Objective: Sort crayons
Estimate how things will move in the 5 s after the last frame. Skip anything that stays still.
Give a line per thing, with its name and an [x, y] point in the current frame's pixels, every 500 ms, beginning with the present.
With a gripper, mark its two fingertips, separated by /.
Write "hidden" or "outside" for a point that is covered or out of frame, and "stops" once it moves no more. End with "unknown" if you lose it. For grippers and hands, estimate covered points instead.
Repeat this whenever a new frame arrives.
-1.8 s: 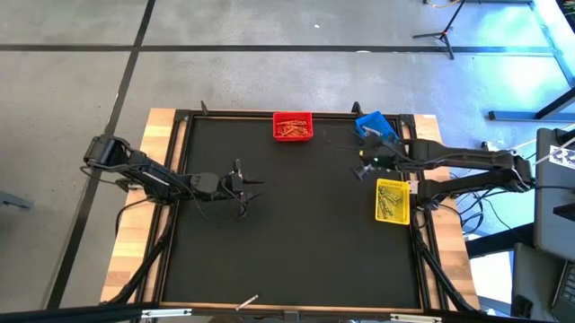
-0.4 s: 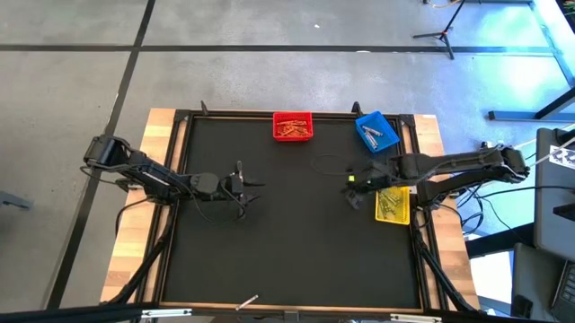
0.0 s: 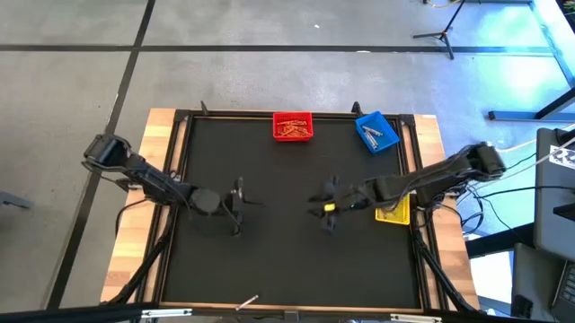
pale pink crayon: [247, 302] [247, 302] [247, 302] [249, 301] [251, 299] [253, 289] [258, 264] [262, 239] [267, 220] [270, 215] [272, 217]
left gripper: [262, 204]/[259, 205] [248, 242]/[245, 245] [242, 284]/[239, 289] [247, 291]/[245, 297] [251, 297]/[250, 302] [252, 287]/[252, 291] [257, 262]/[256, 266] [261, 237]/[261, 240] [266, 217]/[266, 221] [268, 213]/[268, 217] [266, 212]/[265, 221]
right gripper: [306, 212]/[307, 200] [287, 244]/[287, 231] [270, 273]/[269, 259] [273, 280]/[272, 266] [276, 285]/[275, 271] [276, 282]/[275, 267] [274, 263]/[275, 250] [273, 244]/[274, 232] [271, 227]/[272, 217] [272, 221]/[273, 214] [272, 221]/[273, 216]

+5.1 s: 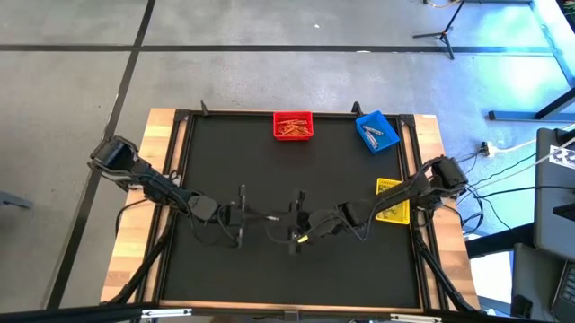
pale pink crayon: [272, 218] [298, 193] [325, 168] [341, 153] hidden [377, 140] stops
left gripper: [265, 212]/[264, 222] [261, 203]/[260, 212] [257, 194]/[257, 202] [260, 184]/[255, 194] [269, 176]/[256, 188] [261, 172]/[257, 177] [243, 173]/[242, 177] [233, 180]/[232, 183] [229, 184]/[228, 187] [225, 178]/[224, 180] [212, 150]/[213, 153]
right gripper: [272, 221]/[273, 216] [298, 196]/[299, 191] [324, 170]/[326, 167] [348, 146]/[350, 142] [365, 133]/[369, 130] [356, 139]/[363, 133] [348, 145]/[351, 142] [352, 162]/[354, 160] [357, 168]/[358, 166] stops

